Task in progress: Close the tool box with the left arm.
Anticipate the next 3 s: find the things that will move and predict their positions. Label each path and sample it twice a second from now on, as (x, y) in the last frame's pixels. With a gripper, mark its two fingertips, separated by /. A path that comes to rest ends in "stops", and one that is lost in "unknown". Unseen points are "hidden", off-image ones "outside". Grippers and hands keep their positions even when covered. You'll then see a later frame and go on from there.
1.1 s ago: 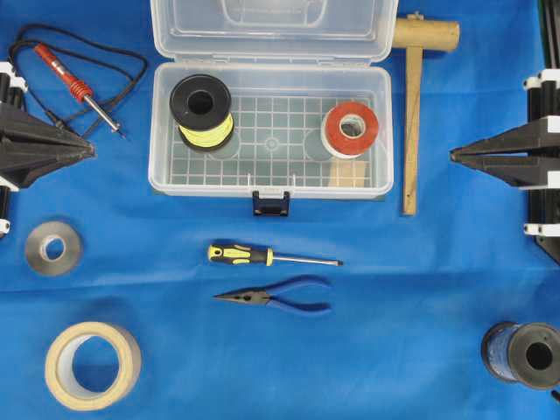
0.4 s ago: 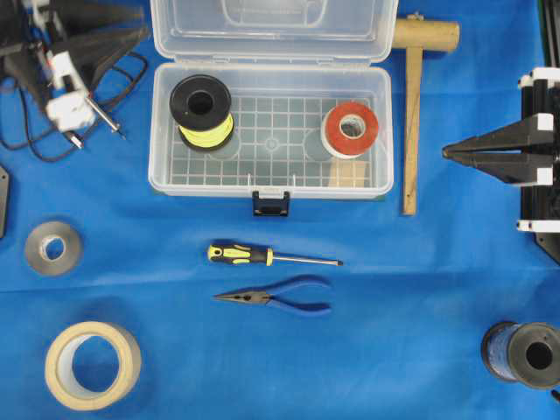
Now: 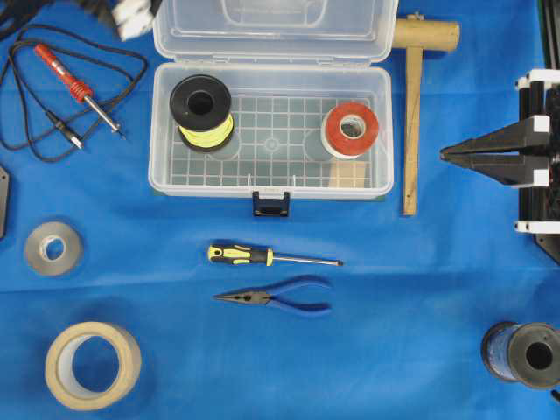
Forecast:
clear plastic tool box lid: (274, 24) (274, 24) (274, 24) (274, 24) (274, 57) (273, 110) (273, 117)
robot's left gripper: outside outside outside outside outside/(245, 52) (194, 150)/(201, 217) (161, 181)/(155, 257)
robot's right gripper: (479, 140)/(478, 128) (469, 144)/(468, 133) (461, 148)/(461, 137) stops

